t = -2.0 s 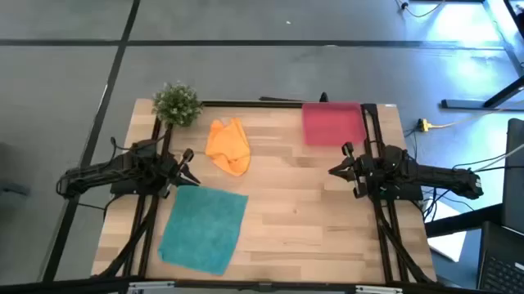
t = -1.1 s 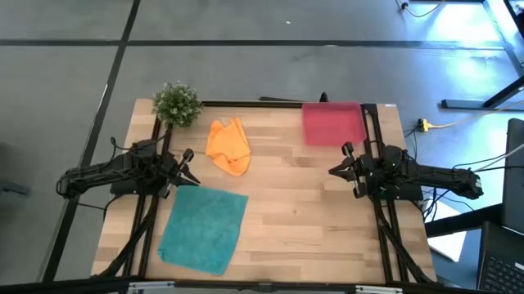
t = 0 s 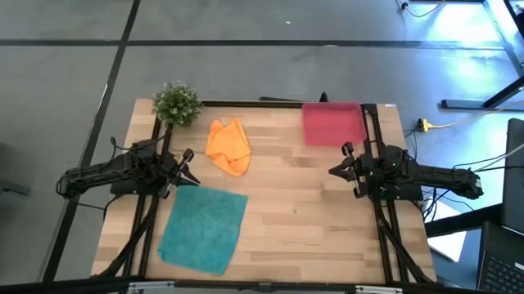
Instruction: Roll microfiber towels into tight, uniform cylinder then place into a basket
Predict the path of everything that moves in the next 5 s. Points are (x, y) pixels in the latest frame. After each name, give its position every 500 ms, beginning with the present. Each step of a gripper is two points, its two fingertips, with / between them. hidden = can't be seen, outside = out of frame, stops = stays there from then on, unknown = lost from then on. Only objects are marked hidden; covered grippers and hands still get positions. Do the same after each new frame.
robot's left gripper: (200, 184)/(199, 186) (202, 158)/(202, 159) (202, 140)/(202, 142) (218, 148)/(218, 149) (225, 149)/(226, 150) (222, 157)/(222, 157) (222, 158)/(223, 160) (221, 158)/(223, 162) (222, 154)/(224, 158) (223, 156)/(225, 160) (224, 160)/(225, 161)
robot's right gripper: (329, 173)/(329, 171) (329, 172)/(328, 170) (329, 171)/(329, 170) (330, 171)/(329, 169) (331, 170)/(330, 168) (338, 161)/(337, 159) (332, 157)/(332, 155) stops

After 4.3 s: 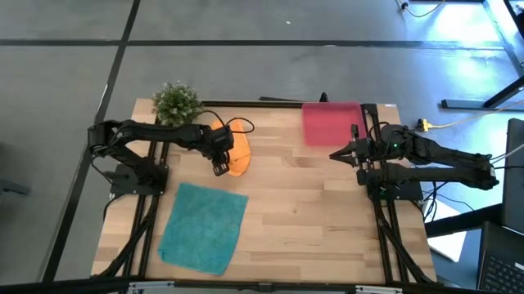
robot's left gripper: (223, 156)/(225, 160) (224, 159)/(225, 162) (224, 160)/(225, 161) (225, 154)/(226, 158) (220, 156)/(222, 159) (224, 155)/(225, 158) (225, 157)/(226, 160) (226, 161)/(227, 165) (224, 165)/(225, 168) stops

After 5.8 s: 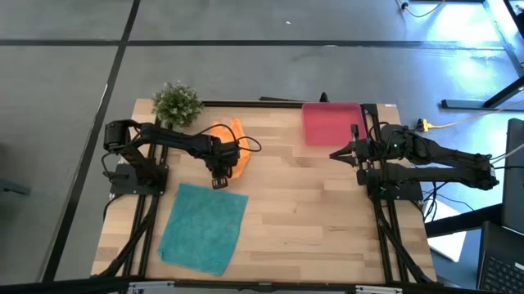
robot's left gripper: (222, 174)/(222, 176) (227, 174)/(227, 174) (229, 173)/(229, 173) (224, 176)/(224, 176) (224, 175)/(225, 177) (226, 173)/(227, 177) (224, 177)/(225, 179) (222, 179)/(222, 179) (222, 174)/(222, 174) (222, 161)/(222, 161) (230, 150)/(230, 150)
robot's right gripper: (329, 158)/(329, 156) (329, 158)/(329, 156) (329, 158)/(329, 156) (329, 158)/(329, 156) (329, 158)/(329, 156) (329, 158)/(329, 156) (329, 158)/(329, 156) (329, 158)/(329, 156) (328, 157)/(328, 156) (309, 147)/(310, 142) (288, 151)/(288, 144)

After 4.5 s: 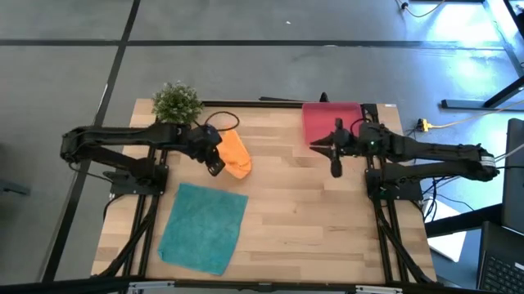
orange microfiber towel: (232, 154) (233, 151) (234, 149) (235, 148) (235, 150) (235, 155) (237, 161) (239, 163) (236, 158) (236, 152) (230, 145)
robot's left gripper: (222, 161)/(222, 161) (230, 150)/(230, 150) (234, 144)/(234, 144) (233, 148)/(233, 148) (233, 153)/(233, 153) (238, 151)/(238, 151) (240, 149)/(240, 149) (235, 138)/(235, 138) (226, 127)/(226, 127) (222, 114)/(222, 114) (221, 108)/(221, 108)
robot's right gripper: (309, 147)/(310, 142) (288, 151)/(288, 144) (258, 149)/(258, 143) (244, 149)/(242, 143) (244, 155)/(243, 149) (244, 156)/(242, 150) (247, 162)/(244, 156) (250, 166)/(246, 160) (254, 169)/(251, 164) (256, 169)/(253, 164) (257, 167)/(255, 161)

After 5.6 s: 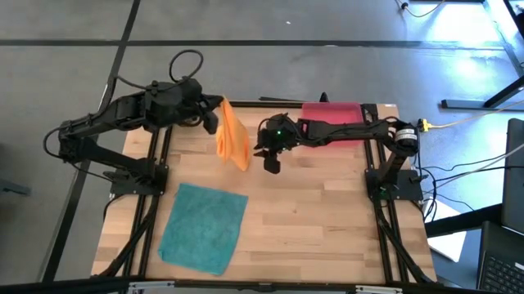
orange microfiber towel: (232, 137) (236, 131) (238, 132) (239, 133) (240, 135) (241, 136) (241, 136) (243, 138) (244, 140) (242, 142) (241, 143)
robot's left gripper: (222, 98)/(222, 98) (228, 94)/(228, 94) (229, 95)/(229, 95) (229, 95)/(229, 95) (231, 99)/(231, 99) (231, 100)/(231, 100) (232, 100)/(232, 100) (236, 102)/(236, 102) (238, 105)/(238, 105) (236, 107)/(236, 107) (230, 114)/(230, 114)
robot's right gripper: (254, 155)/(255, 149) (253, 148)/(256, 143) (249, 147)/(252, 142) (252, 141)/(256, 137) (253, 141)/(256, 136) (258, 138)/(261, 133) (259, 138)/(261, 132) (258, 141)/(259, 136) (256, 145)/(257, 140) (253, 144)/(253, 144) (258, 136)/(258, 136)

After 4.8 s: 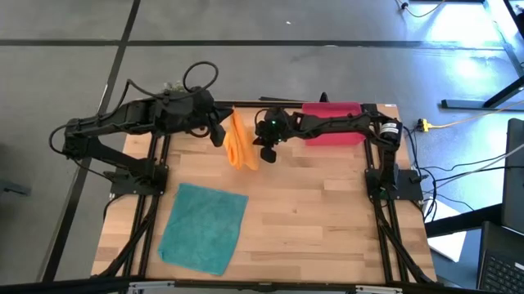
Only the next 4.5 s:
orange microfiber towel: (241, 144) (242, 141) (243, 141) (250, 122) (254, 118) (255, 135) (255, 152) (256, 160) (254, 165) (254, 167)
robot's left gripper: (232, 111)/(232, 111) (226, 116)/(226, 116) (213, 125)/(213, 125) (213, 113)/(213, 113) (214, 103)/(214, 103) (219, 146)/(219, 146) (220, 179)/(220, 179) (219, 198)/(219, 198) (221, 204)/(221, 204) (227, 206)/(227, 206)
robot's right gripper: (254, 143)/(254, 143) (268, 128)/(268, 128) (285, 114)/(285, 114) (297, 97)/(297, 97) (297, 100)/(297, 100) (299, 139)/(299, 139) (305, 162)/(305, 162) (307, 172)/(307, 172) stops

